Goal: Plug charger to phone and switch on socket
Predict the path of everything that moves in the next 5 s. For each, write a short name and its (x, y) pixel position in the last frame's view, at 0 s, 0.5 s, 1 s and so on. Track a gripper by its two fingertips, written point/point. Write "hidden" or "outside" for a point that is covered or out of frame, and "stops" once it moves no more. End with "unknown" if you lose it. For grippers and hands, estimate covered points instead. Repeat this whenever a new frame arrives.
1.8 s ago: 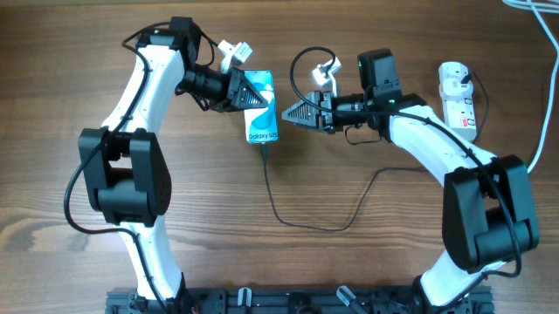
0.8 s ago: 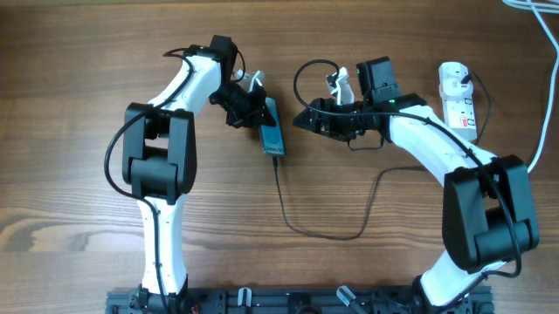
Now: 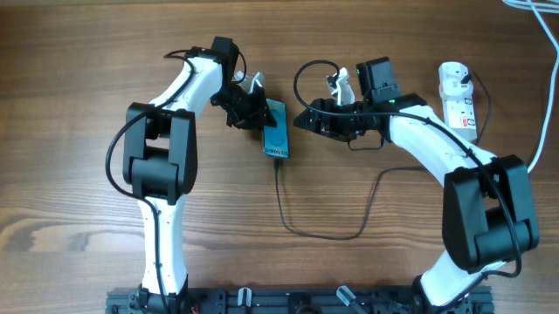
robot's left gripper: (272, 127)/(277, 125) (269, 128)/(275, 126) (264, 130)/(274, 126) (228, 102)/(234, 100) (164, 55)/(208, 43) stops
robot's right gripper: (296, 123)/(314, 129) (296, 124)/(315, 131) (297, 125)/(315, 131) (316, 115)/(336, 120) (407, 130)/(454, 134) (535, 81)/outside outside (493, 95)/(493, 95) (473, 98)/(473, 98) (470, 98)/(470, 98) (468, 99)/(468, 99)

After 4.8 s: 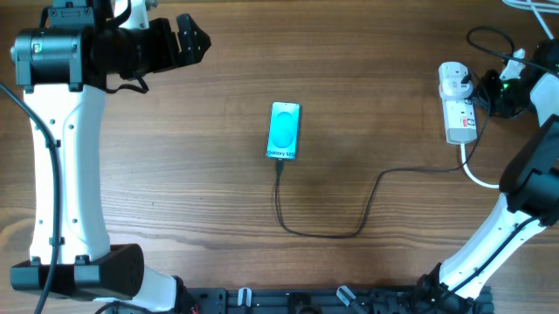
robot's right gripper: (468, 97)/(469, 98) (468, 99)/(468, 99) (467, 100)/(467, 100) (470, 103)/(470, 104) outside (452, 86)/(465, 88) (439, 91)/(480, 115) (416, 94)/(466, 92) (406, 146)/(456, 141) (400, 161)/(446, 159) (401, 161)/(447, 159)

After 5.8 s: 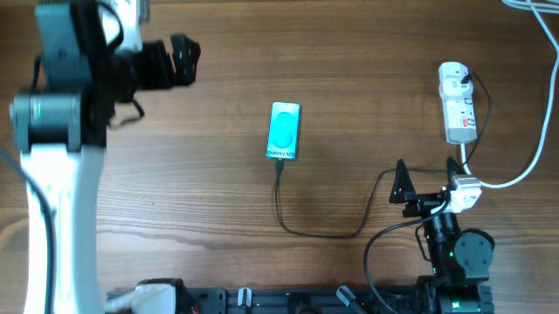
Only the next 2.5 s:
robot's left gripper: (148, 53)/(198, 50) (155, 137)/(202, 142) (164, 167)/(208, 173) (158, 164)/(203, 169) stops

